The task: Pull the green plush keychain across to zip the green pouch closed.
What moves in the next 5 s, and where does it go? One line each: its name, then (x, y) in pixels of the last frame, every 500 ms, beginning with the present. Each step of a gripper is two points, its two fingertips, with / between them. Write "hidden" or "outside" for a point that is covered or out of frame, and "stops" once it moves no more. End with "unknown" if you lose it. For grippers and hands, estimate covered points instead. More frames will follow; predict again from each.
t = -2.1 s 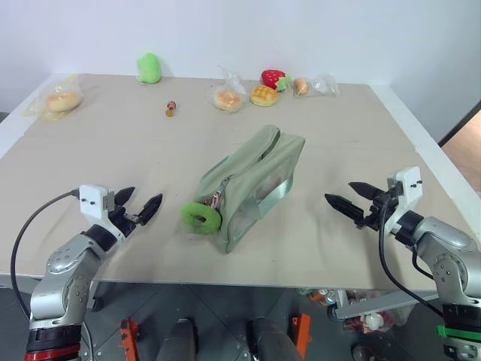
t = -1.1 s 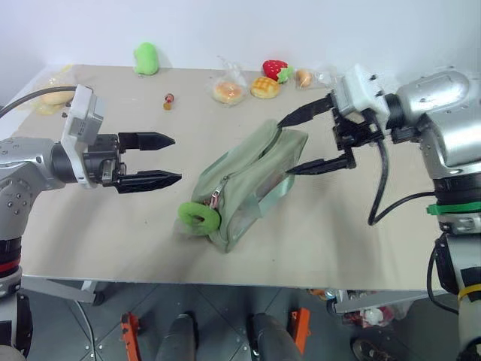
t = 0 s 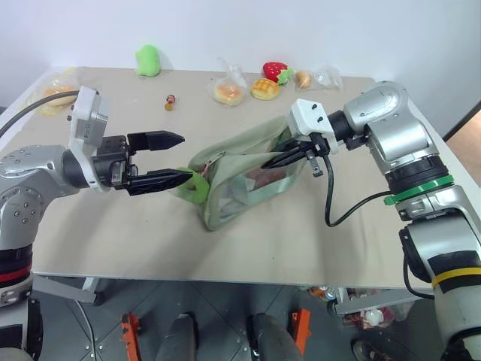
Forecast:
green zip pouch: (247, 172) (266, 164) (263, 163) (253, 164) (247, 165) stops
green plush ring keychain: (191, 186) (198, 158) (193, 151) (183, 147) (177, 148) stops
left gripper: (185, 139)/(193, 174) (181, 130)/(191, 163) (178, 131)/(189, 161) (177, 131)/(187, 160) (176, 131)/(186, 160) (167, 135)/(178, 160) (165, 137)/(176, 160) (180, 133)/(190, 160) (167, 138)/(180, 159) (153, 144)/(169, 157) (150, 144)/(166, 153)
right gripper: (263, 159)/(261, 168) (267, 152)/(263, 158) (262, 154)/(258, 159) (253, 158)/(248, 164) (242, 147)/(238, 169) (280, 123)/(276, 148) (314, 139)/(308, 161) (310, 150)/(304, 171) (306, 155)/(300, 169) (302, 159)/(297, 167) (299, 162)/(295, 166)

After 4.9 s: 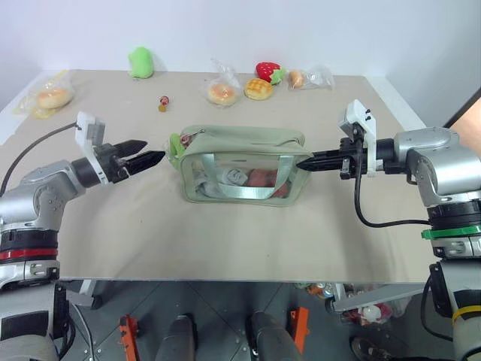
green plush ring keychain: (177, 150) (177, 147) (177, 143) (177, 142) (176, 151) (176, 153) (177, 147) (178, 139) (180, 130) (245, 126) (238, 118)
left gripper: (148, 143)/(165, 153) (158, 147)/(170, 154) (169, 151)/(175, 154) (174, 150)/(177, 151) (167, 132)/(170, 134) (157, 130)/(164, 133) (160, 141)/(167, 143) (167, 136)/(172, 138) (174, 132)/(176, 134) (243, 94)/(247, 96) (228, 86)/(242, 108)

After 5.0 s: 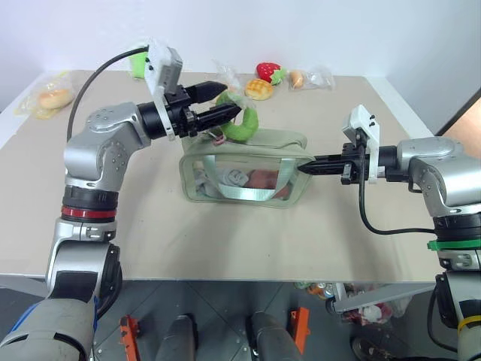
green plush ring keychain: (238, 118) (231, 110) (240, 135) (237, 135) (237, 136) (238, 137) (238, 136) (242, 136) (248, 136) stops
left gripper: (228, 86)/(242, 108) (215, 82)/(228, 102) (235, 96)/(248, 115) (180, 139)/(189, 151) (180, 153)/(192, 162) (187, 161)/(192, 164) (189, 160)/(194, 162) (193, 160)/(197, 162) (199, 159)/(203, 162) stops
right gripper: (300, 165)/(297, 168) (299, 164)/(296, 168) (296, 163)/(293, 167) (293, 164)/(290, 168) (293, 164)/(290, 168) (296, 162)/(291, 167) (301, 156)/(292, 166) (287, 101)/(277, 127) (245, 112)/(238, 145) (241, 127)/(233, 156) (245, 130)/(236, 159)

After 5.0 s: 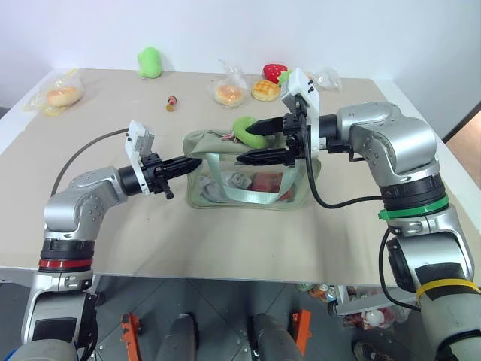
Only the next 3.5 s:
green plush ring keychain: (250, 133) (248, 132) (256, 131) (315, 129) (343, 158) (328, 181) (322, 183) (317, 188)
left gripper: (198, 159)/(203, 161) (199, 158)/(204, 160) (199, 158)/(204, 160) (200, 158)/(204, 160) (200, 159)/(204, 161) (200, 159)/(204, 161) (196, 157)/(204, 163) (192, 145)/(206, 159)
right gripper: (245, 130)/(236, 159) (245, 132)/(240, 146) (253, 131)/(247, 138) (316, 128)/(311, 137) (343, 157)/(341, 165) (323, 180)/(323, 187) (317, 177)/(313, 187) (344, 159)/(337, 173)

